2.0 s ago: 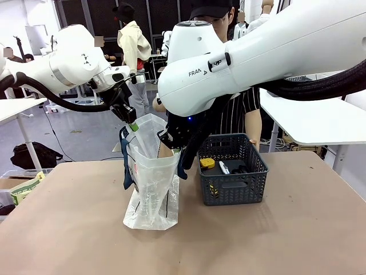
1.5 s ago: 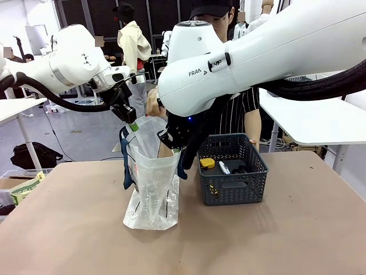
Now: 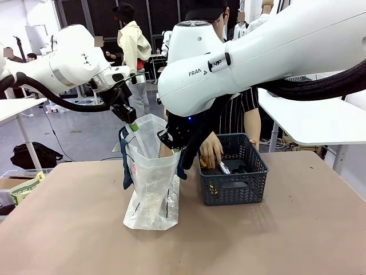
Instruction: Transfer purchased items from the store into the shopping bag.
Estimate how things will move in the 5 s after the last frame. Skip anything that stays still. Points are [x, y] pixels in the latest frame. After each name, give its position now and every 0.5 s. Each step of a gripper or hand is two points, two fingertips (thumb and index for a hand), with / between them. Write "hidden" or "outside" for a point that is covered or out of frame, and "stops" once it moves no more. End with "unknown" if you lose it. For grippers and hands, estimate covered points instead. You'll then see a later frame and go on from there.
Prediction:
white marker with blue cap: [225, 170] [226, 172] [222, 175] [222, 168] [230, 166] [216, 124] hidden [153, 110] [150, 123] [150, 136] hidden
yellow and black screwdriver: [212, 184] [212, 184] [213, 180] [213, 168] [222, 162] [213, 122] hidden [155, 113] [151, 127] [150, 142] hidden
black scissors: [241, 175] [241, 175] [241, 175] [241, 175] [241, 175] [228, 139] hidden [154, 126] [154, 134] [154, 150] hidden
hand on the left: [222, 154]/[220, 164] [228, 167]/[218, 173] [229, 174]/[220, 180] [231, 169]/[227, 175] [238, 169]/[236, 175] [225, 128]/[224, 140] [177, 108]/[174, 116] [158, 116]/[152, 127] [155, 129]/[149, 141] [156, 141]/[145, 153] [159, 126]/[149, 134]

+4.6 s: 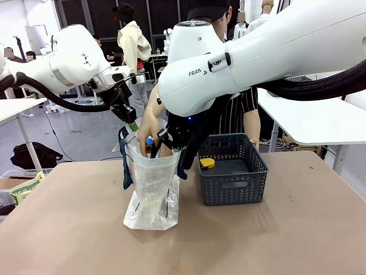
dark gray plastic basket: [232, 169] [232, 169] [232, 169] [232, 169] [232, 169] [232, 169] [232, 169] [232, 169] [231, 168] [222, 151] [220, 132]
left gripper: [136, 130]/[134, 131] [136, 130]/[134, 131] [136, 130]/[134, 131] [136, 130]/[134, 131] [136, 130]/[134, 131] [137, 130]/[135, 130] [139, 129]/[137, 130] [141, 129]/[139, 129] [146, 129]/[144, 130] stops
right gripper: [175, 154]/[177, 154] [175, 154]/[177, 154] [175, 154]/[177, 154] [175, 154]/[177, 154] [175, 154]/[177, 154] [174, 153]/[177, 154] [172, 153]/[174, 154] [169, 153]/[171, 154] [159, 152]/[161, 152] [150, 154]/[153, 154] [141, 155]/[144, 155]
hand on the left: [157, 143]/[145, 156] [160, 122]/[150, 129] [217, 157]/[213, 162] [204, 143]/[199, 149] [191, 129]/[186, 136] [182, 119]/[177, 129] [189, 129]/[185, 143] [197, 138]/[193, 157] [198, 141]/[197, 164] [194, 127]/[193, 146] [189, 111]/[191, 122]
hand on the right: [250, 141]/[257, 155] [250, 141]/[257, 155] [250, 141]/[257, 155] [250, 141]/[257, 155] [250, 141]/[257, 155] [250, 141]/[257, 155] [250, 141]/[257, 155] [250, 141]/[257, 155] [249, 140]/[256, 154] [238, 125]/[244, 137] outside

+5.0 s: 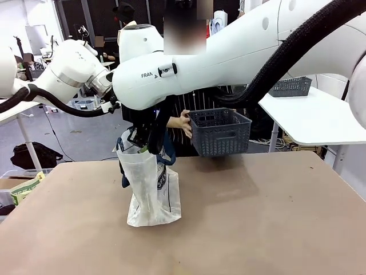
dark gray plastic basket: [220, 132] [238, 123] [258, 116] [278, 109] [296, 103] [309, 105] [317, 107] hidden hidden hidden hidden
left gripper: [147, 129]/[145, 130] [147, 129]/[145, 130] [147, 129]/[146, 130] [148, 129]/[146, 130] [148, 129]/[147, 129] [150, 128]/[148, 129] [151, 127]/[149, 127] [152, 126]/[151, 127] [154, 125]/[152, 126] [157, 127]/[156, 128] [158, 131]/[156, 132]
right gripper: [141, 155]/[144, 155] [137, 156]/[139, 157] [136, 157]/[138, 157] [135, 157]/[137, 158] [134, 158]/[136, 158] [134, 158]/[136, 158] [133, 157]/[136, 158] [132, 157]/[134, 158] [130, 157]/[132, 158] [127, 157]/[129, 158] [126, 157]/[129, 157]
hand on the left: [189, 111]/[191, 122] [200, 105]/[210, 112] [229, 101]/[241, 107] [258, 97]/[272, 102] [285, 94]/[299, 98] [302, 95]/[311, 101] [307, 102]/[319, 109] outside outside outside outside

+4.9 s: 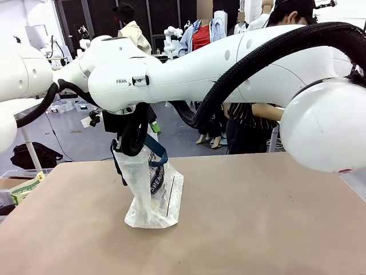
left gripper: [158, 131]/[156, 132] [157, 131]/[156, 132] [155, 132]/[153, 133] [154, 132]/[152, 133] [154, 132]/[152, 133] [154, 132]/[152, 133] [154, 132]/[152, 132] [154, 132]/[152, 132] [153, 132]/[152, 132] [151, 131]/[149, 132] [149, 129]/[147, 130]
right gripper: [126, 157]/[129, 158] [126, 156]/[129, 157] [126, 156]/[129, 157] [126, 156]/[129, 157] [126, 156]/[130, 157] [124, 158]/[134, 157] [122, 159]/[137, 158] [133, 151]/[151, 147] [161, 131]/[179, 123] [220, 123]/[242, 125] [262, 141]/[287, 146]
hand on the right: outside outside outside outside outside outside outside [287, 96]/[291, 87] [289, 99]/[293, 90] [288, 101]/[293, 92] [286, 102]/[292, 95]

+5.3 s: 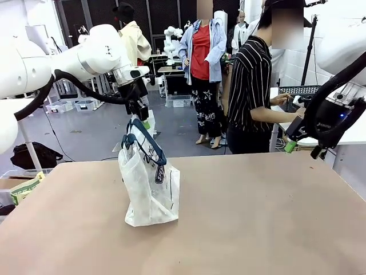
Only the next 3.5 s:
white shopping bag with blue handles: [149, 175] [134, 160] [77, 156] [56, 166] [38, 176] [40, 178] [44, 174] [44, 174]
left gripper: [148, 128]/[146, 129] [129, 115]/[128, 115] [91, 108]/[89, 108] [65, 117]/[63, 117] [45, 124]/[41, 125] [49, 118]/[39, 121] [78, 103]/[69, 108] [112, 99]/[101, 101]

